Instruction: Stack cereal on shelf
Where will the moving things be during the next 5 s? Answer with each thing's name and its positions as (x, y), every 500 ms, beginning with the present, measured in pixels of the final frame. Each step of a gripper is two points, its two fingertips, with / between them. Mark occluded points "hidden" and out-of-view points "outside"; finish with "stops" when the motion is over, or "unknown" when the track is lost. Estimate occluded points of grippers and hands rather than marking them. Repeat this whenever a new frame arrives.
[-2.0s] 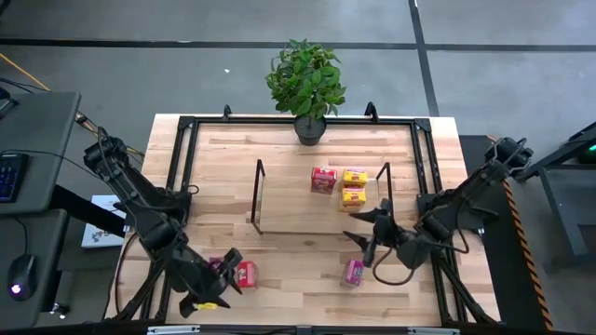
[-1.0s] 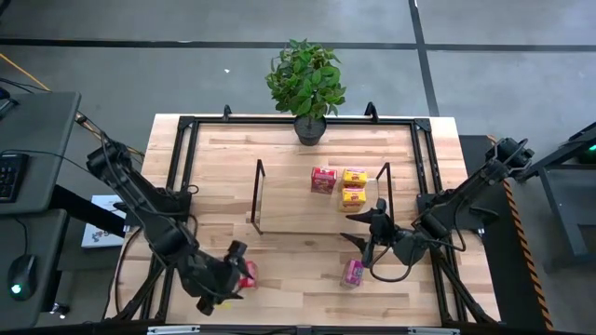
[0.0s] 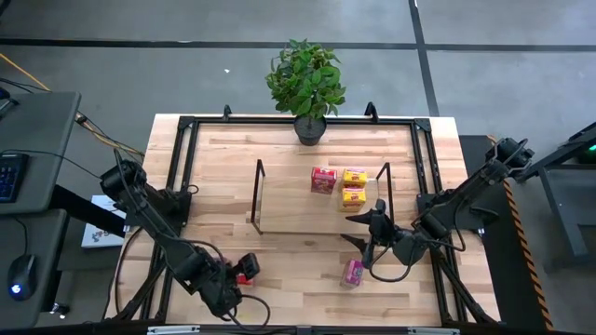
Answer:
red cereal box: (247, 275) (245, 274) (249, 269) (277, 246) (304, 223) (316, 204) (318, 194) stops
robot's left gripper: (255, 274)/(238, 284) (257, 266)/(239, 272) (258, 268)/(242, 270) (264, 269)/(255, 271) (299, 228)/(296, 239) (303, 190)/(301, 201) (307, 190)/(305, 199) (312, 186)/(311, 196) (316, 185)/(315, 199) (315, 182)/(314, 197) (304, 173)/(304, 187)

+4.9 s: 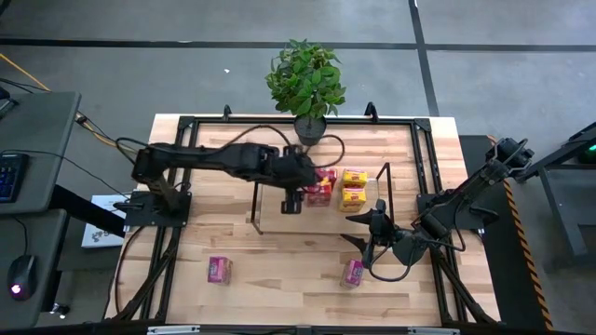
robot's left gripper: (308, 174)/(307, 190) (296, 185)/(296, 186) (297, 193)/(297, 193) (301, 194)/(301, 194) (305, 192)/(305, 192) (311, 191)/(311, 191) (286, 190)/(286, 190) (250, 239)/(249, 240) (256, 246)/(248, 263) (238, 287)/(223, 301) (226, 276)/(211, 285)

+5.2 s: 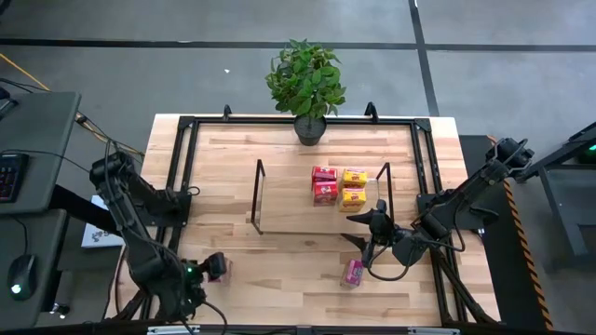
purple cereal box: (220, 271) (220, 271) (220, 271) (220, 271) (220, 271) (221, 270) (222, 270) (223, 271) (277, 258) hidden hidden
robot's left gripper: (221, 271)/(205, 278) (222, 266)/(206, 267) (226, 266)/(209, 266) (230, 267)/(213, 268) (233, 270)/(217, 274) (234, 269)/(217, 272) (231, 269)/(218, 272) (229, 272)/(221, 276) (275, 244)/(271, 254) (285, 174)/(284, 183) (288, 178)/(287, 186)

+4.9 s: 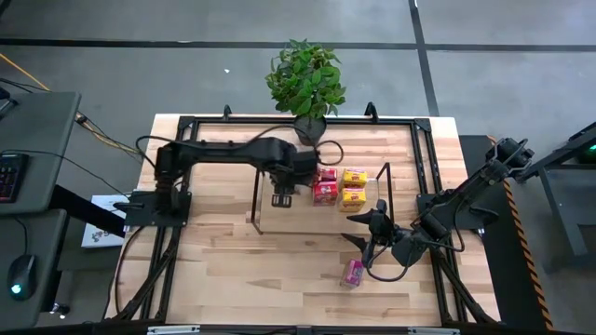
robot's left gripper: (288, 177)/(287, 186) (288, 177)/(288, 185) (284, 176)/(284, 184) (284, 176)/(284, 187) (285, 177)/(284, 190) (284, 174)/(285, 187) (280, 173)/(281, 187) (274, 175)/(272, 190) (259, 209)/(253, 225) (245, 228)/(236, 244) (246, 228)/(237, 244)
robot's right gripper: (341, 234)/(346, 219) (341, 234)/(346, 219) (341, 233)/(347, 218) (341, 233)/(347, 218) (341, 233)/(347, 218) (342, 233)/(347, 218) (342, 233)/(347, 218) (342, 233)/(347, 218) (335, 241)/(339, 226) (345, 278)/(340, 260) (363, 279)/(354, 263)

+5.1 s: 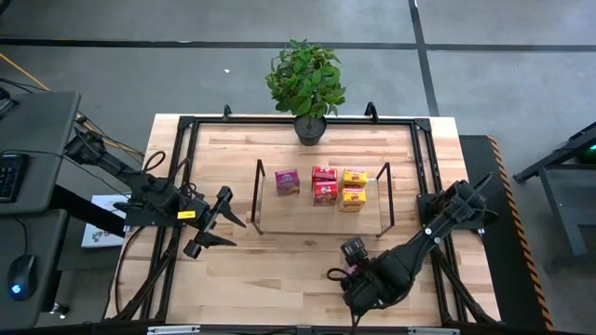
robot's right gripper: (363, 278)/(354, 263) (362, 279)/(352, 265) (356, 279)/(345, 265) (360, 282)/(348, 269) (363, 282)/(350, 269) (357, 279)/(345, 267) (353, 278)/(344, 264) (354, 283)/(346, 267) (357, 290)/(351, 273) (358, 281)/(360, 263) (356, 246)/(369, 238)

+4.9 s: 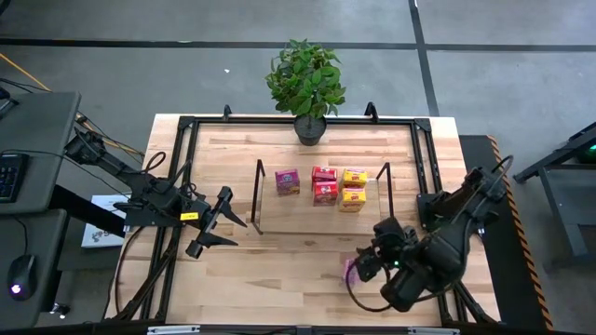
robot's right gripper: (357, 247)/(371, 239) (349, 247)/(362, 238) (356, 277)/(372, 274) (349, 273)/(365, 272) (345, 272)/(361, 268) (353, 270)/(370, 266) (355, 269)/(373, 265) (348, 283)/(373, 277) (340, 271)/(366, 270) stops

